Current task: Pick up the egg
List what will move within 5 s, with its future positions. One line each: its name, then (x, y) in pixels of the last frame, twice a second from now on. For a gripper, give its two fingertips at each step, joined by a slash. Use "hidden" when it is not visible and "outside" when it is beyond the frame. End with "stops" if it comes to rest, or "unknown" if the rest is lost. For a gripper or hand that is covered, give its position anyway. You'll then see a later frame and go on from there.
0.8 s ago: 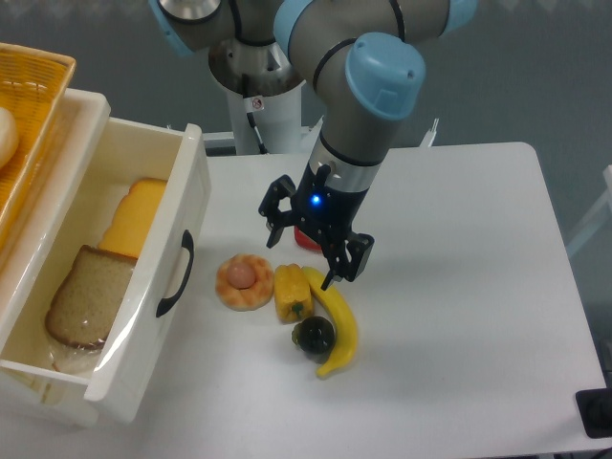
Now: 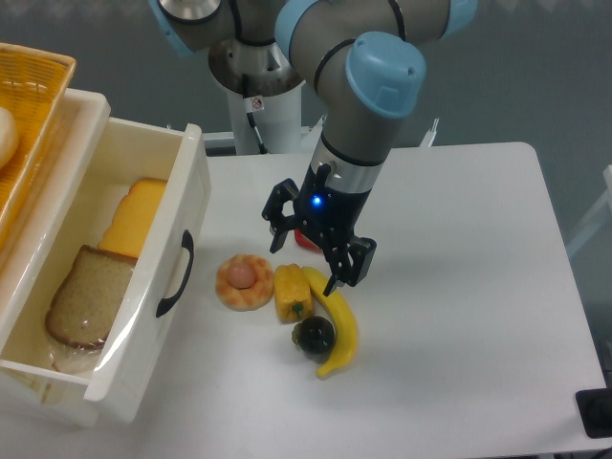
gripper: (325, 291)/(277, 251) (318, 299)/(265, 261) (304, 311)/(258, 270) (289, 306)/(261, 259) (281, 297)/(270, 248) (262, 297)/(256, 248) (252, 293)/(247, 245) (243, 293)/(240, 248) (241, 285)/(239, 256) (241, 278)/(240, 269) (245, 279)/(244, 270)

